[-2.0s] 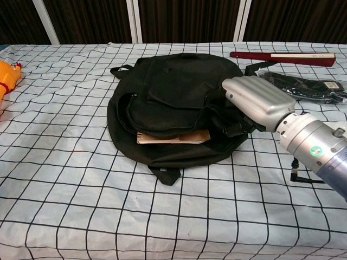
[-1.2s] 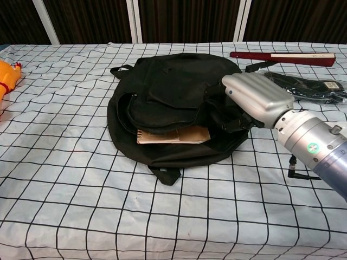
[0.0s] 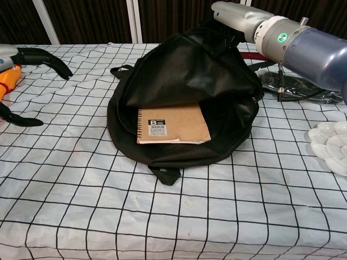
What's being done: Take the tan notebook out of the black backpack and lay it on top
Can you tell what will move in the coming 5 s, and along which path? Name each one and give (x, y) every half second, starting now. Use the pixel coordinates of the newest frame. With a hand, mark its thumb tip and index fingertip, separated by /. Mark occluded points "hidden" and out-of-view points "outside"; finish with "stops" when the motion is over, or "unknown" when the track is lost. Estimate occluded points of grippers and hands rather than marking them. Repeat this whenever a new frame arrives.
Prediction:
black backpack: (185, 100) (186, 97) (187, 95) (187, 94) (188, 92) (189, 91) (190, 90) (190, 90) (191, 90) (192, 88) (193, 88)
tan spiral notebook: (171, 114) (171, 114) (171, 114) (171, 114) (171, 113) (172, 113) (176, 108) (178, 105) (179, 103) (184, 100) (186, 95)
left robot hand: (43, 123)/(69, 79) (78, 141)/(112, 95) (107, 143)/(140, 102) (125, 144)/(156, 107) (130, 144)/(158, 110) (137, 141)/(164, 109) (145, 131)/(168, 105) (147, 119)/(168, 96) (148, 115)/(166, 93) (155, 111)/(167, 96) (158, 99)/(168, 89)
right robot hand: (207, 49)/(199, 31) (213, 46)/(206, 25) (218, 41)/(212, 21) (224, 38)/(218, 19) (229, 35)/(224, 17) (232, 32)/(227, 14) (234, 31)/(229, 13) (233, 34)/(228, 15) (233, 35)/(228, 15) (236, 32)/(232, 14) (236, 32)/(232, 14)

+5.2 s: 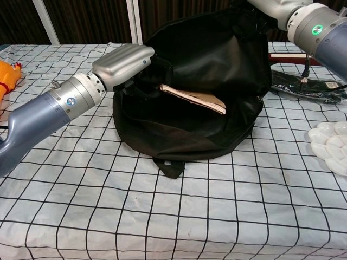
black backpack: (193, 87) (195, 85) (196, 87) (194, 94) (191, 104) (191, 109) stops
tan spiral notebook: (187, 94) (171, 80) (156, 51) (138, 17) (117, 3) (127, 5) (159, 13) (182, 39) (206, 88) (236, 122) (235, 123)
left robot hand: (159, 94)/(168, 86) (141, 64)/(146, 54) (122, 20)/(129, 15) outside outside outside outside outside (133, 27)/(144, 0) (82, 40)/(98, 0) outside
right robot hand: (236, 32)/(232, 14) (248, 27)/(243, 8) (251, 29)/(245, 10) (247, 43)/(239, 24) (241, 74)/(232, 54) (265, 101)/(243, 70) (292, 112)/(256, 70) outside outside outside outside

